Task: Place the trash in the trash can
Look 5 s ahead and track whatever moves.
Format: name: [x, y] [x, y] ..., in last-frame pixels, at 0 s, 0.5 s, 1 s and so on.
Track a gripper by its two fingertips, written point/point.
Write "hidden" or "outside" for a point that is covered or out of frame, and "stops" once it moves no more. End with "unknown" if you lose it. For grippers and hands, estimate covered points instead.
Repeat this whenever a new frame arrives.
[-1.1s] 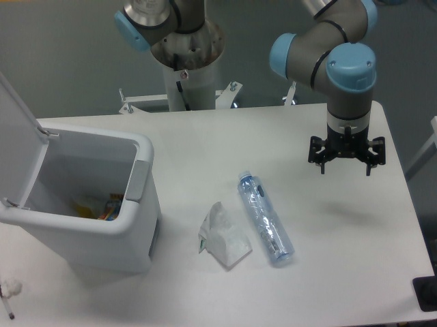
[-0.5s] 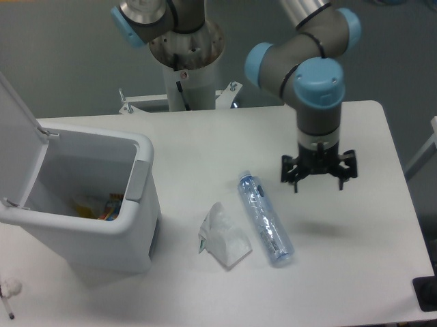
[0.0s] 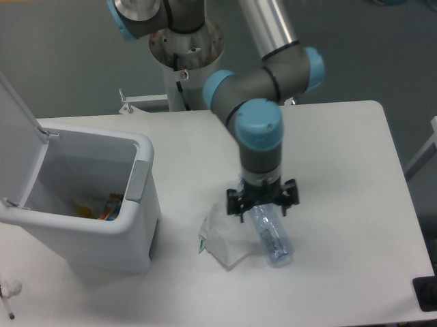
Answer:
crumpled white wrapper: [224, 237] [225, 241] [227, 245] [233, 243] [247, 234] [143, 187] [107, 197] [94, 201] stops
gripper: [280, 212]/[242, 218] [232, 230]/[195, 232] [214, 238]/[214, 238] [218, 245]/[218, 245] [239, 232]/[239, 232] [133, 183]/[131, 183] [102, 150]/[39, 133] [212, 178]/[160, 177] [309, 201]/[273, 215] [307, 219]/[271, 230] [298, 242]/[262, 251]

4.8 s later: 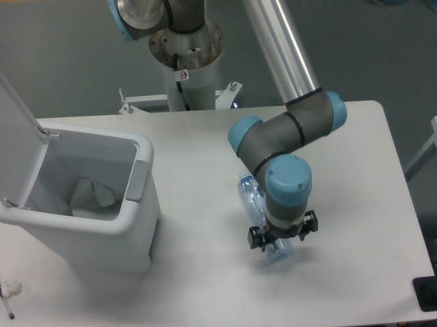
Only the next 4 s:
clear plastic bottle: [265, 219] [263, 220] [263, 236] [262, 251] [231, 249] [146, 225] [74, 198] [82, 193] [76, 208]
gripper: [302, 239]/[266, 249] [293, 248]/[265, 255] [294, 251]/[274, 256] [309, 281]/[285, 289] [266, 281]/[232, 281] [169, 260]/[130, 254] [89, 234]/[44, 222] [93, 219]/[27, 197] [197, 224]/[136, 218]

